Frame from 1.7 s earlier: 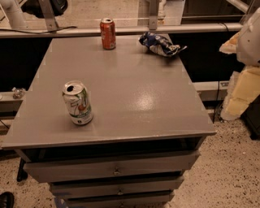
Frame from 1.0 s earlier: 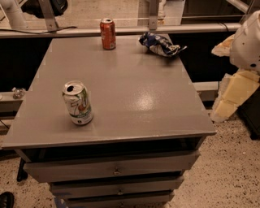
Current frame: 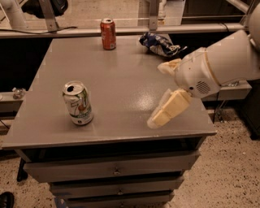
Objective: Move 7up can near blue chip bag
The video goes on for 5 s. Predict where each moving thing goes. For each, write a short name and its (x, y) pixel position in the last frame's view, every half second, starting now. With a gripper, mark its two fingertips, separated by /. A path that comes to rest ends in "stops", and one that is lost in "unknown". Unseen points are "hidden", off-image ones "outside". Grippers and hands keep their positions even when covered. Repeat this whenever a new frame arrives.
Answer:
white and green 7up can: (78, 103) (78, 103) (78, 103) (78, 103) (78, 103) (78, 103) (78, 103) (76, 104) (77, 105) (87, 102) (104, 93)
robot gripper with yellow fingers: (151, 125)/(159, 67) (136, 122)/(147, 66) (119, 120)/(136, 66) (100, 119)/(124, 66) (84, 118)/(110, 67) (72, 119)/(97, 69) (64, 128)/(87, 76) (58, 120)/(74, 85) (63, 113)/(72, 90) (74, 107)/(81, 88) (92, 99)/(99, 79)

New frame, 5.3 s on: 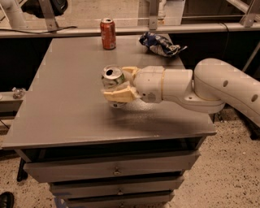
white and green 7up can: (115, 87) (136, 80) (163, 72) (178, 64) (181, 54) (180, 53) (178, 54) (177, 54) (175, 53) stops
robot gripper with yellow fingers: (103, 93)/(110, 74) (125, 85)/(132, 66) (152, 75)/(161, 59) (167, 65)/(176, 52) (171, 55)/(180, 43) (170, 54)/(178, 43) (168, 54)/(176, 44) (167, 54)/(175, 44) (165, 54)/(174, 44) (164, 58)/(176, 42) (164, 66)/(186, 39)

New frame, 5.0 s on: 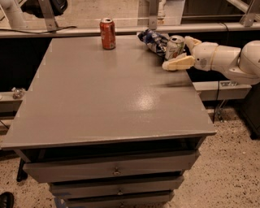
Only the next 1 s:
robot gripper with yellow fingers: (164, 66)/(186, 39) (179, 74)/(199, 40) (201, 83)/(218, 43)

